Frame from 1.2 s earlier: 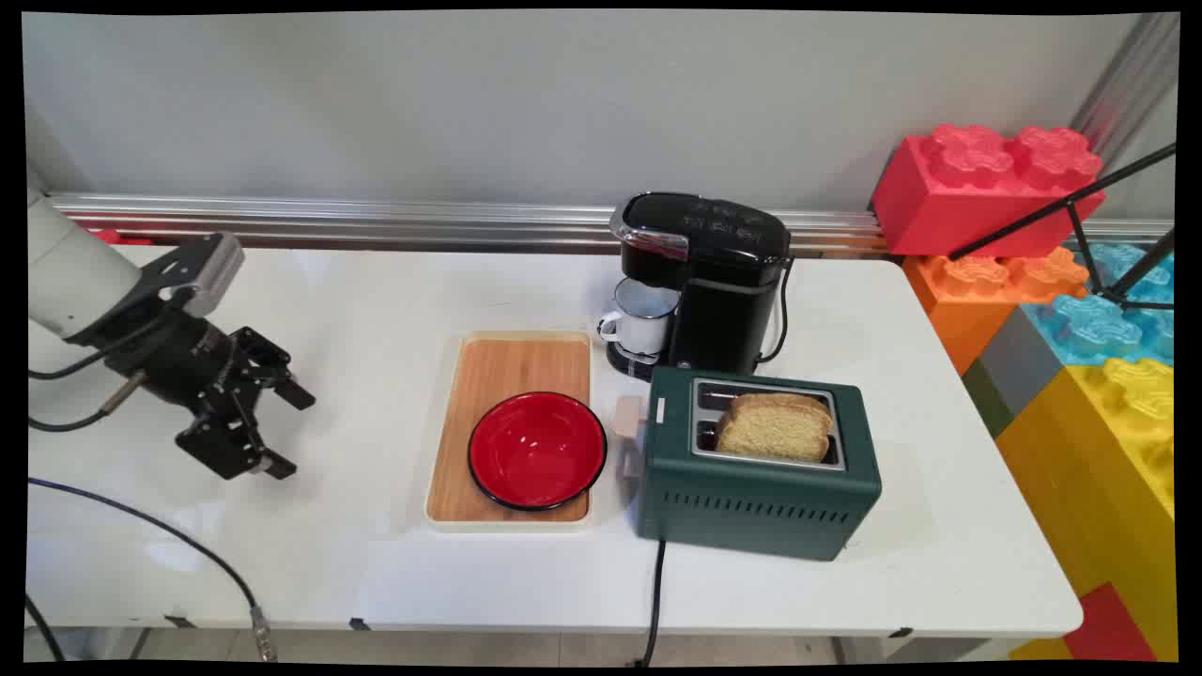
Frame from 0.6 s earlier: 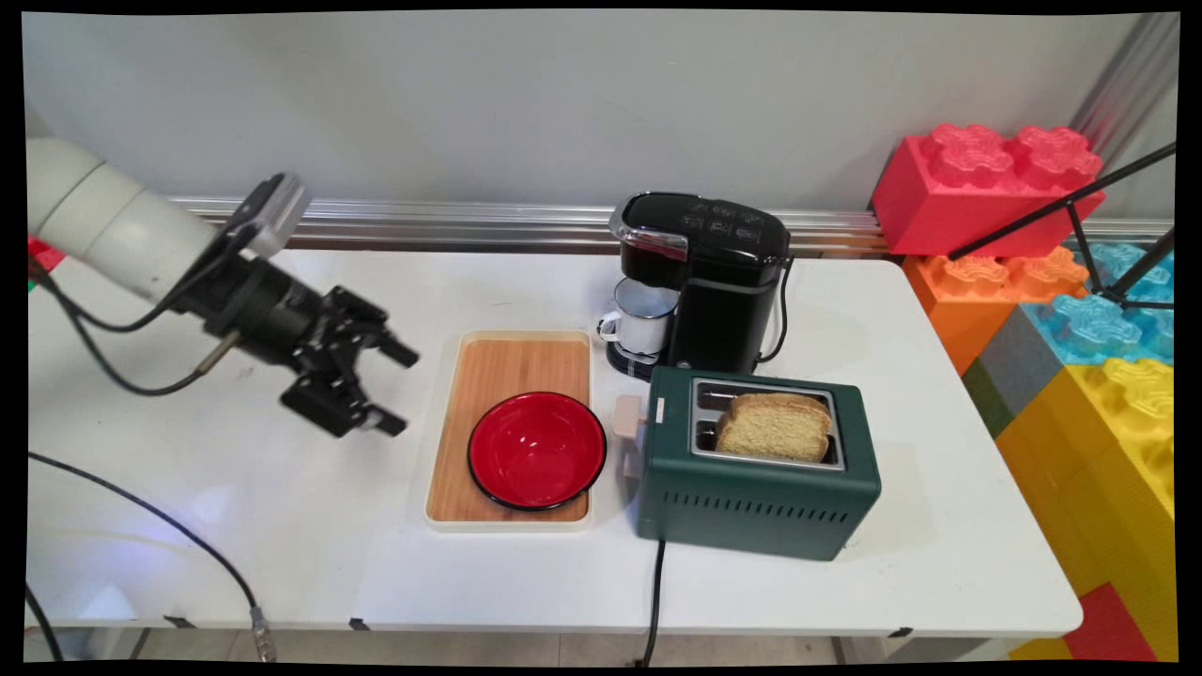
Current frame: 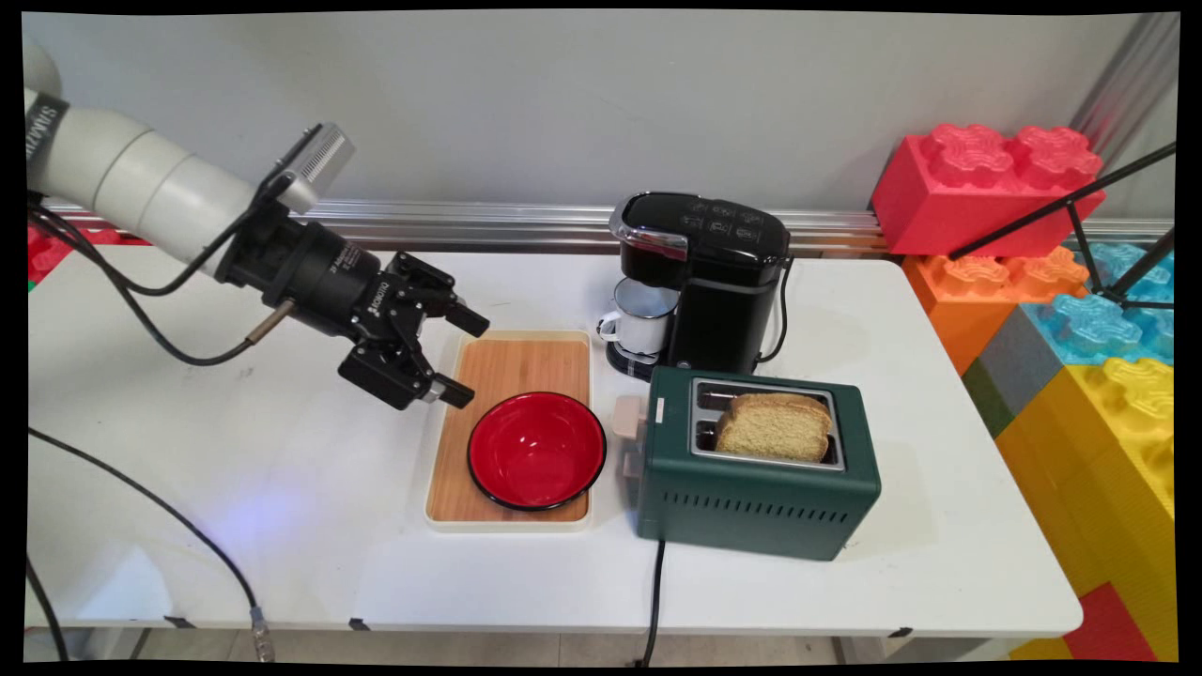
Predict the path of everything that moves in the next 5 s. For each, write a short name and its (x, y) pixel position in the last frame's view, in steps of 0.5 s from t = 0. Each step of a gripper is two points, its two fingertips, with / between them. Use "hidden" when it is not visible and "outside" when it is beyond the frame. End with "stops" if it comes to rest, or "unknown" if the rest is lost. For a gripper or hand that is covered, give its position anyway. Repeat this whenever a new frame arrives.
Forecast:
beige toaster lever: (627, 415) (627, 415) (627, 415) (627, 415) (627, 415) (627, 416) (626, 423) (624, 432) (622, 441) stops
black robot gripper: (483, 327)/(468, 398) (504, 358)/(497, 386) (535, 359)/(529, 370) (572, 375)/(566, 385) (610, 394)/(605, 404) (627, 404)/(620, 414) (632, 413)/(625, 422) (631, 420)/(623, 430) (629, 428)/(622, 437) stops

